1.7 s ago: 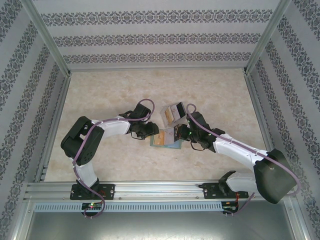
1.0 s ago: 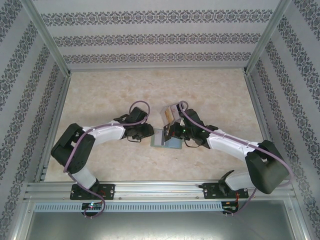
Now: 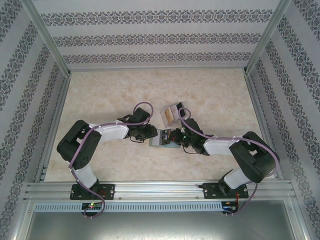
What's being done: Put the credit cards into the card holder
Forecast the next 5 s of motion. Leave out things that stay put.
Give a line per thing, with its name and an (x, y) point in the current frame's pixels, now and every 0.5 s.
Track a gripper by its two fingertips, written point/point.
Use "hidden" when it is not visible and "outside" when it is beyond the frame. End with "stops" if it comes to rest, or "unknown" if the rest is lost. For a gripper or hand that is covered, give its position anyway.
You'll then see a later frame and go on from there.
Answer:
black VIP card: (166, 136) (164, 137) (163, 138) (161, 138) (159, 138) (159, 139) (158, 138) (159, 138) stops
robot's left gripper: (150, 137)/(156, 135) (150, 137)/(155, 135) (150, 137)/(155, 135) (150, 137)/(155, 136) (150, 137)/(155, 135) (151, 137)/(156, 135) (150, 136)/(157, 135) (150, 137)/(157, 135) (151, 134)/(157, 132) (151, 122)/(158, 119) (149, 122)/(157, 119)
robot's right gripper: (169, 136)/(169, 136) (166, 136)/(166, 136) (164, 137)/(167, 139) (162, 138)/(164, 138) (162, 137)/(166, 138) (163, 138)/(164, 138) (162, 137)/(164, 138) (172, 138)/(175, 138) (175, 127)/(180, 128) (171, 111)/(176, 111) (168, 114)/(173, 112)

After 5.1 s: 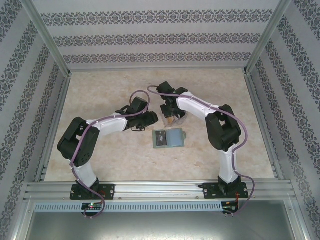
orange card: (169, 116) (170, 116) (171, 116) (171, 116) (172, 116) (173, 116) (176, 114) (176, 113) (176, 113) (175, 110) (173, 111)
robot's left gripper: (149, 123)/(156, 120) (148, 123)/(155, 120) (148, 123)/(155, 119) (148, 123)/(155, 119) (148, 123)/(155, 119) (148, 123)/(155, 119) (148, 123)/(155, 119) (150, 121)/(157, 117) (157, 116)/(164, 111) (165, 115)/(169, 110) (168, 114)/(169, 112)
robot's right gripper: (168, 114)/(174, 113) (171, 114)/(176, 111) (172, 113)/(176, 111) (172, 112)/(176, 110) (173, 112)/(176, 110) (174, 111)/(176, 110) (175, 109)/(175, 108) (179, 105)/(179, 105) (181, 111)/(181, 111) (179, 107)/(179, 107) (176, 110)/(176, 111)

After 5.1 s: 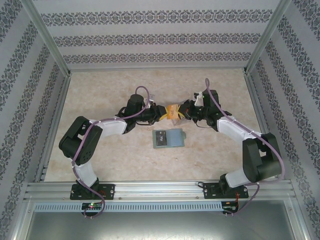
orange card: (173, 112) (170, 120) (167, 129) (164, 137) (167, 137) (169, 137) (172, 136) stops
robot's left gripper: (168, 113)/(169, 112) (164, 116)/(164, 116) (163, 133)/(163, 132) (162, 138)/(162, 138) (165, 139)/(165, 139) (167, 137)/(167, 137) (169, 137)/(169, 137) (171, 135)/(171, 135) (171, 136)/(173, 136) (172, 136)/(173, 136) (168, 138)/(174, 136)
robot's right gripper: (177, 111)/(177, 111) (176, 115)/(179, 117) (172, 132)/(174, 132) (178, 136)/(180, 137) (178, 136)/(180, 136) (178, 136)/(180, 136) (187, 135)/(189, 135) (186, 136)/(187, 136) (186, 136)/(187, 137) (184, 137)/(185, 137) (183, 135)/(186, 136)

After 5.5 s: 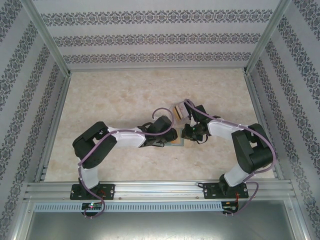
robot's left gripper: (170, 137)/(175, 135) (170, 137)/(176, 136) (166, 135)/(176, 133) (160, 126)/(172, 124) (149, 118)/(162, 113) (150, 119)/(163, 113) (145, 125)/(159, 118) stops
robot's right gripper: (183, 137)/(185, 138) (183, 137)/(185, 137) (183, 131)/(186, 132) (186, 115)/(191, 116) (181, 108)/(187, 108) (178, 110)/(183, 109) (176, 113)/(182, 111) (178, 111)/(183, 109) (180, 110)/(183, 109) stops

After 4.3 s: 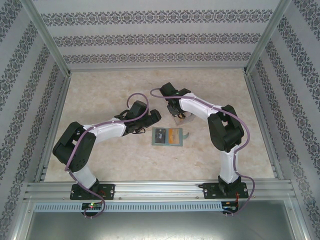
orange card with black stripe: (179, 113) (180, 113) (182, 112) (182, 109) (175, 104) (170, 103) (169, 101) (169, 103) (169, 104) (169, 106) (171, 111)
robot's left gripper: (144, 125)/(158, 117) (144, 125)/(158, 117) (144, 125)/(158, 117) (149, 120)/(160, 113) (158, 112)/(165, 103) (160, 108)/(165, 100) (163, 106)/(165, 101) (164, 102)/(164, 102) (163, 102)/(163, 102) (162, 103)/(162, 103) (151, 119)/(159, 111)
robot's right gripper: (180, 110)/(182, 109) (181, 109)/(183, 108) (182, 108)/(182, 108) (186, 104)/(187, 104) (178, 103)/(178, 103) (176, 102)/(176, 102) (174, 100)/(174, 100) (174, 102)/(174, 103) (172, 101)/(174, 105) (171, 102)/(171, 102) (177, 113)/(177, 113)

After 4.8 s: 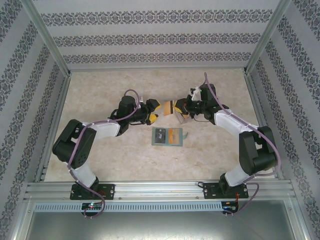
orange card: (174, 136) (174, 136) (174, 136) (174, 136) (173, 136) (173, 135) (169, 135) (165, 135) (162, 136) stops
orange card with black stripe: (169, 107) (173, 116) (177, 125) (181, 133) (181, 132) (180, 131) (179, 129) (178, 128) (176, 128) (170, 132) (168, 134)
robot's left gripper: (158, 115)/(161, 105) (146, 132)/(157, 126) (146, 137)/(158, 132) (148, 135)/(159, 131) (149, 136)/(159, 132) (149, 136)/(159, 133) (151, 137)/(159, 134) (144, 133)/(153, 130) (142, 132)/(152, 128) (146, 136)/(155, 133) (148, 137)/(156, 134)
robot's right gripper: (173, 106)/(173, 106) (181, 129)/(181, 129) (184, 129)/(184, 129) (185, 131)/(185, 131) (185, 131)/(185, 131) (183, 129)/(183, 129) (179, 128)/(179, 128) (176, 127)/(176, 127) (184, 122)/(184, 122) (174, 130)/(174, 130) (172, 133)/(172, 133)

